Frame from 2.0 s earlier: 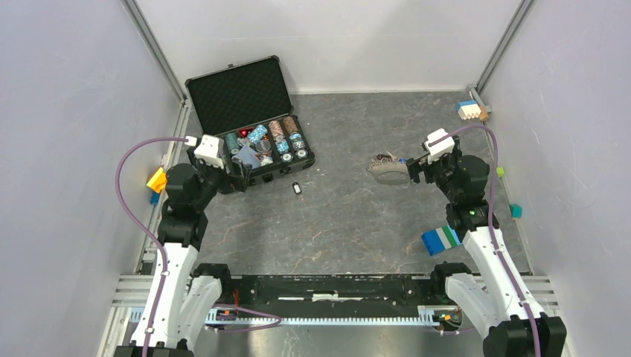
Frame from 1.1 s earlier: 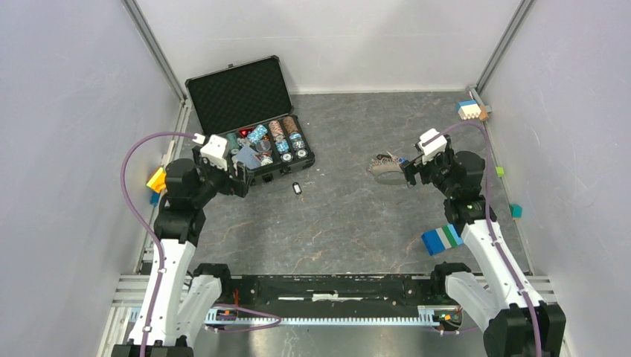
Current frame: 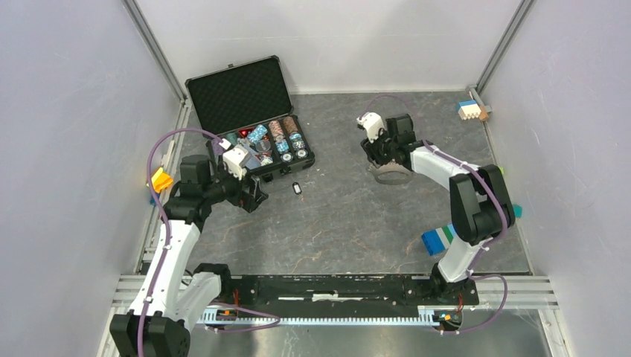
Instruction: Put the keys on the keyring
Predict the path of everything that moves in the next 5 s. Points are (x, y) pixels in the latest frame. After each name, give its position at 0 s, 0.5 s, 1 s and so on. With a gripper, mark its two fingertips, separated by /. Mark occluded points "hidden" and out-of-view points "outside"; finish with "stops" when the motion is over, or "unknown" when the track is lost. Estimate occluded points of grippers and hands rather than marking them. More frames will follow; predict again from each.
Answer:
metal keyring holder with blue tag: (390, 171) (390, 171) (390, 171) (368, 173) (343, 175) (335, 185) (336, 197) (334, 203) stops
robot's left gripper: (247, 180)/(267, 194) (248, 182)/(268, 196) (248, 182)/(268, 196) (250, 183)/(269, 197) (261, 174)/(277, 190) (315, 164)/(319, 182) (329, 177)/(330, 190) (331, 184)/(331, 193) (336, 189)/(336, 191) (335, 190)/(335, 190) (329, 191)/(329, 191)
robot's right gripper: (369, 159)/(377, 151) (368, 164)/(373, 158) (369, 163)/(372, 158) (372, 161)/(372, 161) (356, 146)/(356, 146) (336, 172)/(336, 172) (337, 185)/(337, 185) (335, 188)/(335, 188) (335, 188)/(335, 188) (334, 188)/(334, 188) (337, 193)/(337, 177)

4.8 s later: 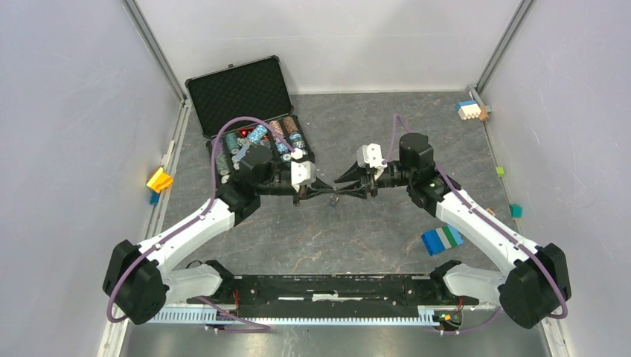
metal keyring holder with blue tag: (334, 203) (325, 205) (331, 208) (330, 209) (329, 209) (328, 208) (327, 206) (326, 206) (325, 212) stops
robot's left gripper: (334, 190)/(334, 190) (325, 190)/(325, 190) (328, 191)/(328, 191) (329, 191)/(329, 191) (328, 193)/(328, 193) (328, 193)/(328, 193) (327, 192)/(327, 192) (314, 177)/(316, 190) (322, 187)/(323, 198) (325, 189)/(325, 194) (325, 194)/(325, 194)
robot's right gripper: (335, 191)/(334, 181) (338, 192)/(337, 181) (335, 190)/(335, 184) (332, 191)/(332, 187) (331, 190)/(331, 189) (331, 192)/(331, 189) (330, 190)/(330, 190) stops

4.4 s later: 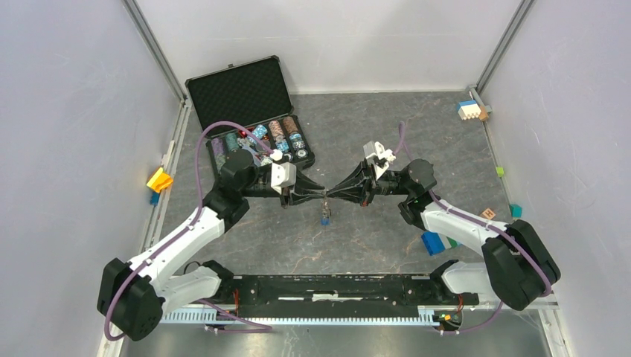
metal keyring holder with blue tag: (325, 210) (323, 211) (321, 213) (319, 214) (320, 214) (320, 212) (321, 211) (321, 211) (311, 207) (300, 203) (274, 206)
robot's left gripper: (325, 189)/(325, 195) (325, 194)/(325, 194) (321, 191)/(321, 191) (318, 196)/(318, 196) (320, 198)/(320, 198) (320, 199)/(320, 199) (322, 197)/(322, 197) (322, 196)/(322, 196) (320, 197)/(320, 197) (302, 191)/(302, 191) (269, 187)/(269, 187)
robot's right gripper: (326, 192)/(326, 192) (326, 191)/(326, 191) (327, 198)/(327, 185) (327, 197)/(327, 185) (322, 199)/(322, 194) (322, 197)/(322, 197) (322, 195)/(322, 195) (322, 195)/(322, 195) (322, 204)/(321, 186) (321, 189)/(324, 163) (310, 184)/(314, 169)

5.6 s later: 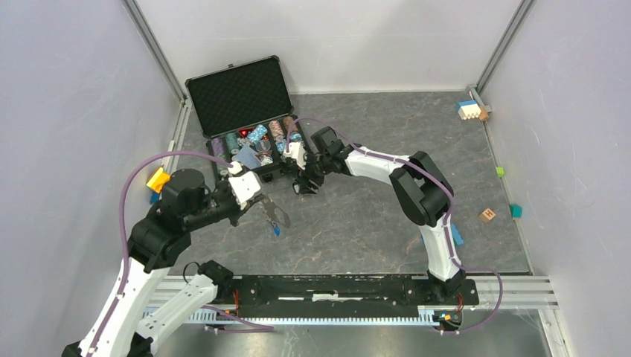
robot's right gripper: (300, 192)/(302, 178) (302, 194)/(303, 183) (300, 193)/(300, 187) (300, 192)/(300, 192) (305, 190)/(305, 188) (301, 201)/(300, 188) (299, 199)/(299, 194) (303, 198)/(303, 198) (308, 204)/(307, 198) (300, 210)/(299, 194) (301, 200)/(301, 198)

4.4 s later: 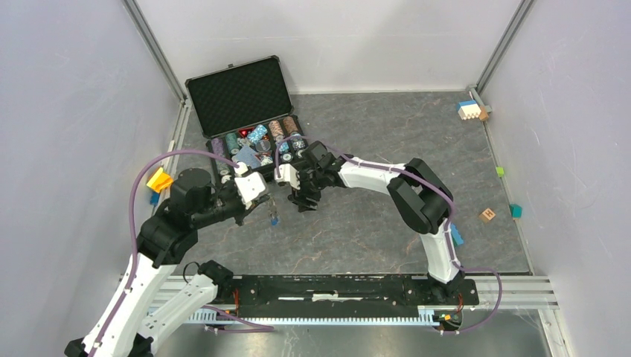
metal keyring holder with blue tag: (273, 210) (275, 210) (277, 209) (276, 208) (276, 210) (277, 210) (282, 210) (288, 211) (306, 207) (316, 206) (316, 208)
key with black tag: (297, 200) hidden hidden hidden hidden (307, 200) (312, 199) (318, 197) (323, 190) (323, 193) (323, 196)
robot's left gripper: (270, 195)/(270, 195) (269, 196)/(269, 196) (273, 195)/(273, 195) (273, 194)/(273, 194) (273, 195)/(273, 195) (273, 195)/(273, 195) (274, 195)/(274, 195) (286, 195)/(286, 195) (306, 191)/(306, 191) (318, 190)/(318, 190) (316, 190)/(316, 190)
robot's right gripper: (300, 209)/(299, 193) (300, 201)/(300, 197) (320, 203)/(320, 203) (311, 205)/(310, 193) (310, 204)/(309, 197) (310, 201)/(310, 201) (312, 201)/(312, 201) (320, 192)/(320, 192) (327, 182)/(327, 182) (324, 185)/(324, 185) (325, 188)/(325, 188)

